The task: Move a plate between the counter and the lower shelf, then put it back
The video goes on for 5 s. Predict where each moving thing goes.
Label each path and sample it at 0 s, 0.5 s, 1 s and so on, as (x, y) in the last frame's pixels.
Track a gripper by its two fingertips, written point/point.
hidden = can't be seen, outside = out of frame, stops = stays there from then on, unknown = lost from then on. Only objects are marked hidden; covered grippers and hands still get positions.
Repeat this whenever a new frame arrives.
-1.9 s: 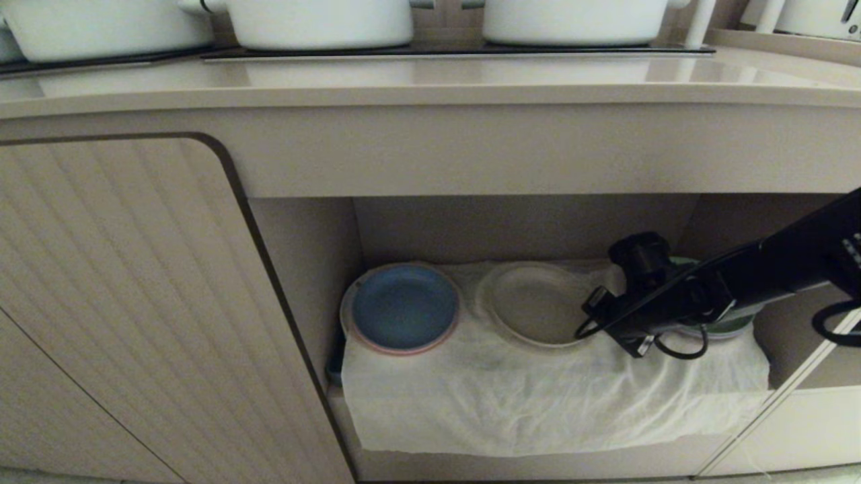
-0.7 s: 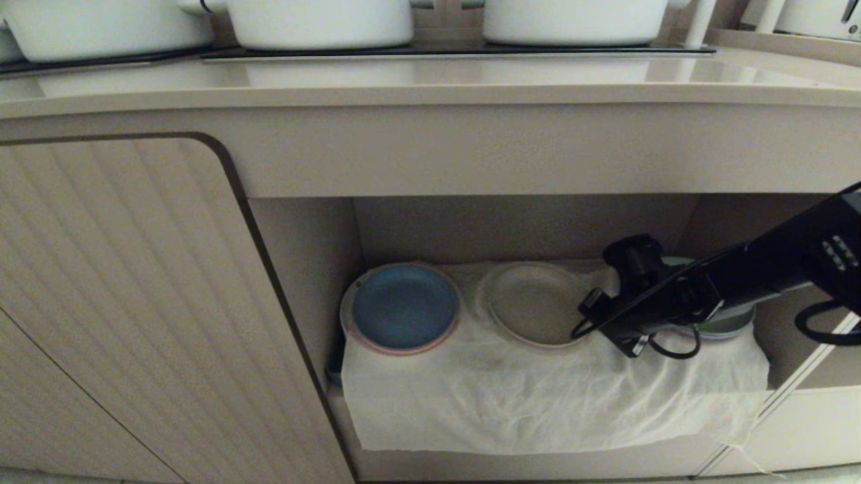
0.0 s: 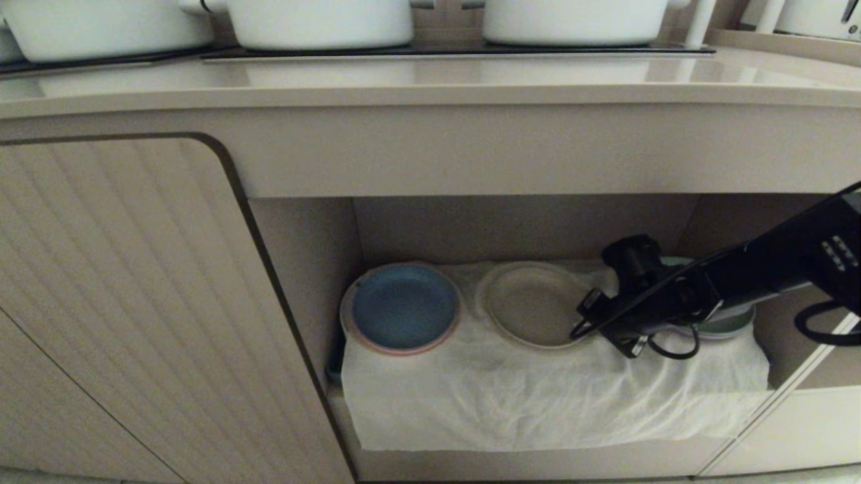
robot's right gripper: (581, 329)/(593, 340) (574, 320)/(604, 346) (574, 322)/(616, 358) (578, 321)/(625, 360) (590, 341)/(647, 378) (612, 371)/(680, 404) (653, 419)/(711, 440) (748, 479)/(752, 479) outside outside outside

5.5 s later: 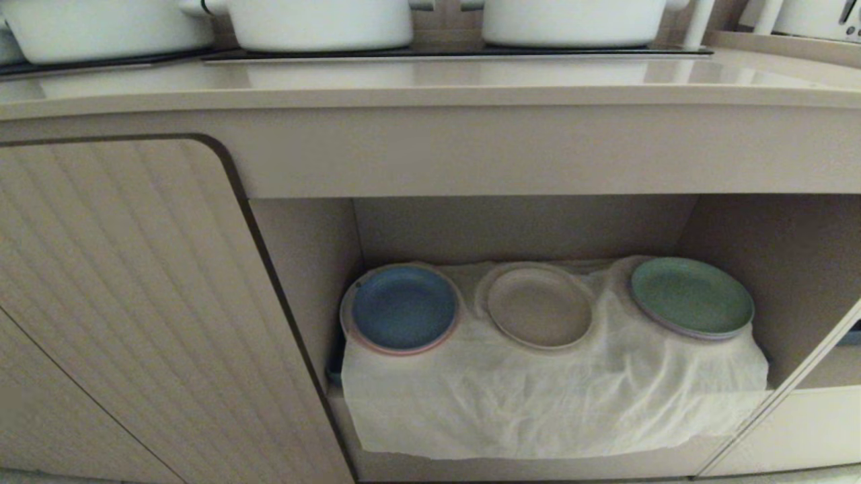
robot's right gripper: outside outside outside outside outside outside (729, 366)/(732, 365) (661, 356)/(663, 356) (638, 312)/(640, 312) (619, 317)/(620, 318) (601, 322)/(603, 322)

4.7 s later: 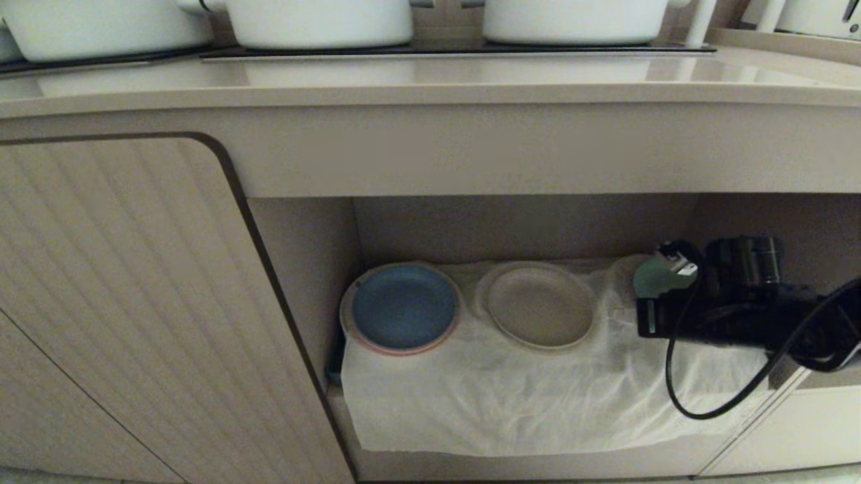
robot's right gripper: (612, 317)/(614, 317) (598, 326)/(599, 326) (584, 320)/(598, 321) (574, 322)/(602, 323) (570, 318)/(602, 320) (566, 319)/(600, 320) (558, 317)/(592, 317) (557, 319)/(593, 318) stops

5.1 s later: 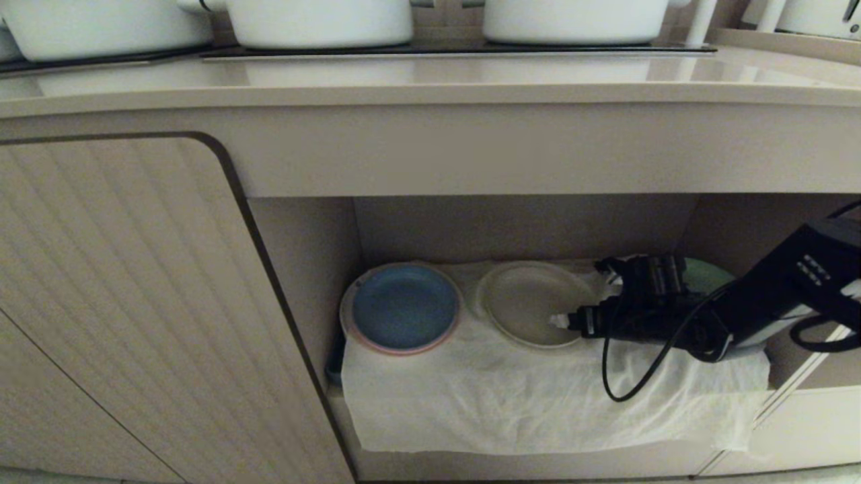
beige plate: (537, 305) (537, 305) (531, 306) (530, 307) (531, 309) (534, 320) (539, 334) (543, 340) (547, 346) (556, 358) (571, 374)
robot's right gripper: (552, 322)/(593, 321) (556, 323)/(589, 322) (571, 322)/(575, 322) (571, 323)/(575, 322) (573, 320)/(577, 320) (579, 320)/(582, 320) (582, 320)/(585, 320) (586, 322)/(589, 322) (592, 326)/(594, 326) (599, 330)/(602, 329) (616, 351)/(619, 351)

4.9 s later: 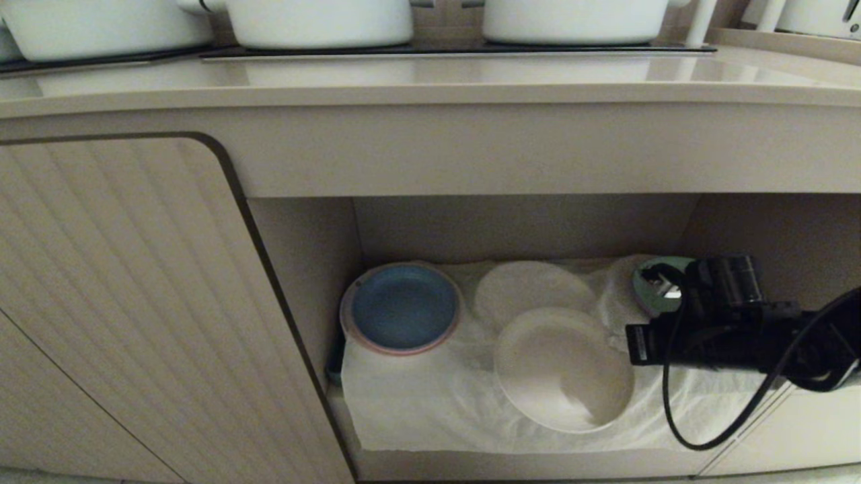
beige plate: (565, 370) (586, 385) (618, 414) (634, 425) (656, 451) (663, 482) stops
robot's right gripper: (611, 345)/(614, 345) (637, 359)/(640, 359) (671, 388)/(675, 388) (693, 403)/(696, 403) (720, 434)/(723, 434) outside outside outside outside stops

